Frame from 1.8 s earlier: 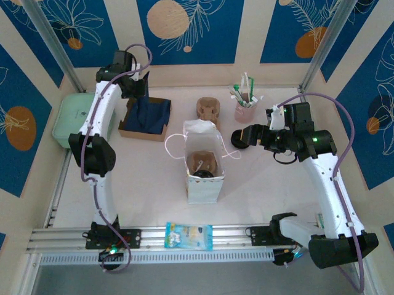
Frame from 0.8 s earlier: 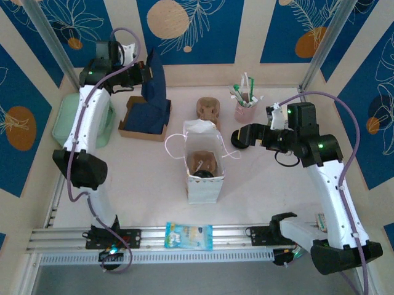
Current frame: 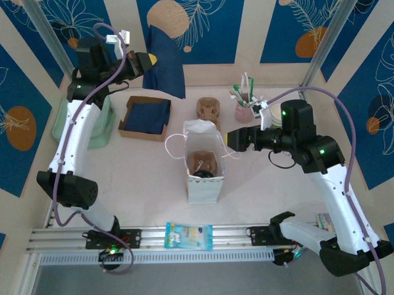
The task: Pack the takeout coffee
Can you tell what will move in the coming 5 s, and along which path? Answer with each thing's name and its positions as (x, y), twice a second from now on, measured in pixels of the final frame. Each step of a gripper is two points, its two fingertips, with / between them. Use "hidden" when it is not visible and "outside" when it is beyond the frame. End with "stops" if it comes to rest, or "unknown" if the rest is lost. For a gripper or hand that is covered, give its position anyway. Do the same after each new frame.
navy blue napkin: (164, 65) (170, 68) (181, 76) (192, 87) (197, 91) (198, 91) (199, 90) (205, 91) (205, 96) (203, 104) (199, 117)
robot's left gripper: (156, 59)/(156, 59) (162, 63)/(162, 63) (169, 71)/(169, 71) (181, 84)/(182, 84) (189, 88)/(189, 88) (191, 90)/(191, 90) (193, 94)/(193, 94) (190, 100)/(191, 100) (179, 103)/(185, 104) (172, 107)/(180, 108) (179, 102)/(187, 104)
robot's right gripper: (225, 137)/(242, 133) (216, 134)/(232, 127) (212, 128)/(228, 120) (204, 116)/(220, 108) (197, 110)/(212, 103) (198, 104)/(208, 99) (204, 98)/(206, 97) (209, 101)/(209, 101) (210, 106)/(211, 106) (206, 115)/(207, 115) (204, 126)/(204, 126)

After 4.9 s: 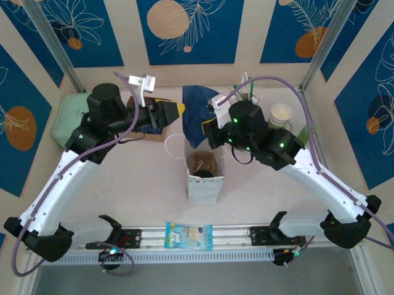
navy blue napkin: (199, 114) (196, 129) (195, 132) (193, 136) (193, 137) (199, 133) (204, 130) (206, 129) (207, 130) stops
robot's left gripper: (176, 105)/(184, 107) (189, 102)/(198, 105) (197, 106)/(206, 110) (206, 115)/(214, 121) (211, 117)/(212, 118) (217, 113)/(217, 113) (212, 110)/(212, 110) (209, 113)/(209, 114) stops
robot's right gripper: (205, 124)/(205, 123) (200, 133)/(201, 133) (199, 135)/(199, 135) (197, 136)/(197, 136) (198, 138)/(202, 133) (217, 142)/(227, 131) (234, 140)/(246, 129) (234, 139)/(247, 129) (236, 139)/(249, 130) (233, 141)/(245, 133) (228, 142)/(240, 134)

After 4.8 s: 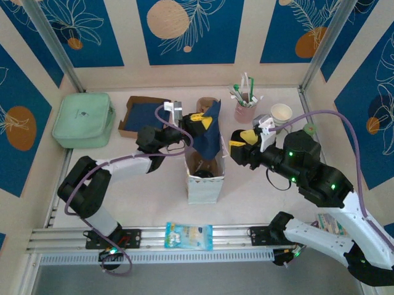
navy blue napkin: (207, 132) (205, 134) (206, 136) (204, 137) (201, 154) (200, 159) stops
robot's left gripper: (210, 117)/(210, 117) (206, 120)/(206, 120) (204, 116)/(206, 122) (203, 114)/(205, 122) (199, 111)/(203, 120) (197, 110)/(200, 120) (186, 104)/(195, 114) (175, 115)/(189, 122) (172, 122)/(188, 128) (173, 128)/(187, 133) (177, 131)/(188, 134)
robot's right gripper: (230, 142)/(241, 134) (227, 143)/(238, 135) (226, 143)/(237, 135) (226, 142)/(237, 135) (221, 143)/(234, 135) (216, 144)/(229, 137) (213, 145)/(229, 138) (213, 145)/(230, 139) (214, 139)/(231, 132) (219, 141)/(227, 138) (222, 140)/(224, 139)

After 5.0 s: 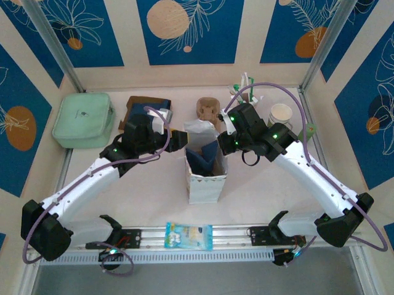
navy blue napkin: (202, 159) (203, 157) (204, 155) (207, 152) (209, 151) stops
white paper bag: (205, 162) (206, 162) (206, 160) (209, 156) (210, 154) stops
robot's left gripper: (177, 131)/(188, 134) (181, 132)/(188, 134) (182, 132)/(189, 133) (185, 126)/(190, 127) (184, 124)/(192, 126) (176, 119)/(184, 122) (169, 121)/(178, 124) (167, 122)/(176, 124) (166, 123)/(174, 125) (161, 123)/(173, 127) (144, 122)/(164, 128)
robot's right gripper: (222, 140)/(224, 139) (225, 138)/(225, 138) (224, 135)/(225, 135) (229, 131)/(229, 131) (225, 130)/(237, 125) (218, 125)/(233, 115) (219, 124)/(229, 115) (223, 115)/(224, 114) (223, 115)/(223, 115) (218, 117)/(231, 108) (237, 112)/(255, 105)

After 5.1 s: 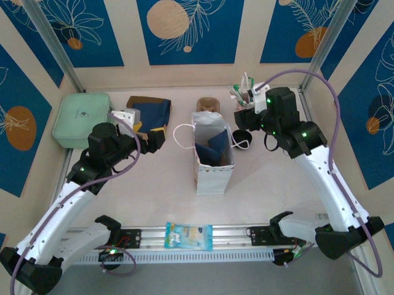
robot's left gripper: (141, 123)/(162, 128) (126, 134)/(150, 137) (121, 139)/(145, 141) (113, 145)/(139, 146) (104, 152)/(130, 151) (104, 158)/(129, 157) (105, 161)/(131, 162) (104, 165)/(129, 165) (104, 165)/(129, 164) (103, 163)/(128, 161) (103, 162)/(127, 160)
robot's right gripper: (240, 113)/(259, 107) (253, 125)/(272, 123) (259, 138)/(281, 137) (260, 146)/(285, 149) (261, 152)/(285, 155) (260, 159)/(284, 161) (260, 163)/(284, 166) (259, 165)/(282, 167) (262, 159)/(285, 163) (261, 157)/(283, 161) (260, 151)/(282, 156)

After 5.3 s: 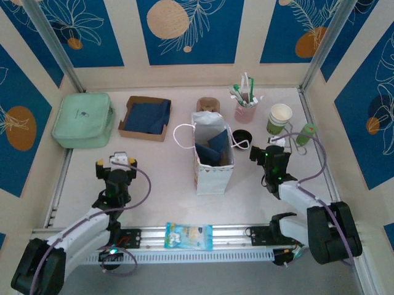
robot's left gripper: (103, 161)/(127, 159) (106, 155)/(130, 153) (105, 152)/(129, 150) (103, 150)/(126, 148) (109, 149)/(131, 147) (117, 144)/(139, 146) (115, 138)/(136, 138) stops
robot's right gripper: (259, 148)/(281, 152) (257, 141)/(278, 144) (256, 136)/(277, 139) (255, 136)/(276, 138) (254, 138)/(274, 139) (250, 139)/(271, 139) (255, 135)/(276, 137) stops

